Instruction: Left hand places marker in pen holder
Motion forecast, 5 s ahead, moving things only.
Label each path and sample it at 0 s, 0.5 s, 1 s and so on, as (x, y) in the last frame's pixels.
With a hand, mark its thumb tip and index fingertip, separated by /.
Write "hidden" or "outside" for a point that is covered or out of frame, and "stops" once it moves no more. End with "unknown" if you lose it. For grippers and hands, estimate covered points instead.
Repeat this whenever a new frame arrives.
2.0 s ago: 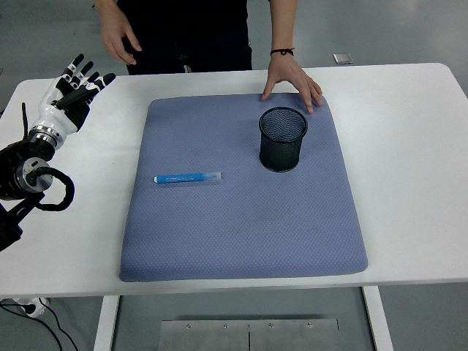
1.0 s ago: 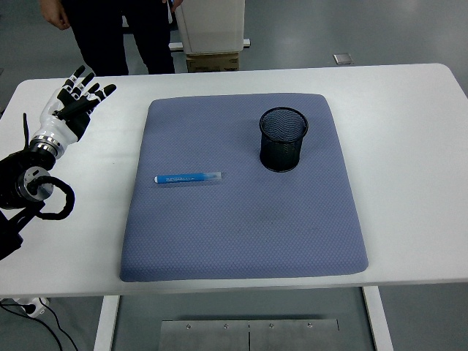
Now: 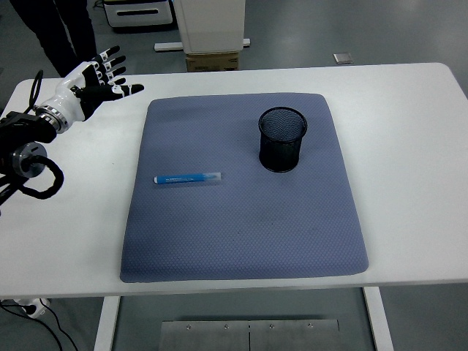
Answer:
black and white robot hand: (143, 88)/(119, 48) (214, 108)/(218, 50) (177, 177)/(211, 126) (168, 192)/(202, 147) (176, 195)/(211, 153) (184, 200)/(216, 170) (189, 193)/(212, 177) (191, 184)/(209, 177) (195, 190)/(212, 182) (196, 191)/(210, 185) (195, 189)/(207, 187)

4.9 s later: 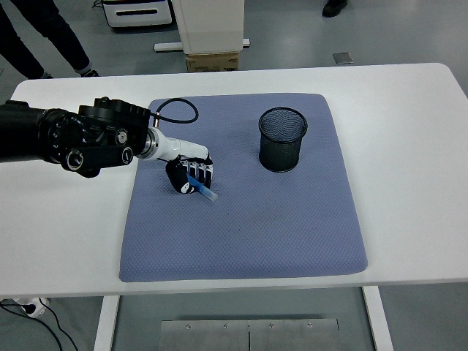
blue marker: (193, 180) (191, 175) (196, 163) (207, 148) (230, 127) (264, 118) (290, 114) (303, 111) (313, 107) (304, 118) (286, 136)
black and white robot hand: (195, 190)/(208, 188) (193, 185)/(206, 183) (199, 173)/(211, 172) (210, 159)/(223, 157) (232, 138)/(246, 135) (265, 129)/(281, 123) (290, 124)/(308, 116) (306, 120)/(321, 108) (312, 118)/(329, 100) (319, 118)/(328, 84) (316, 99)/(312, 46)

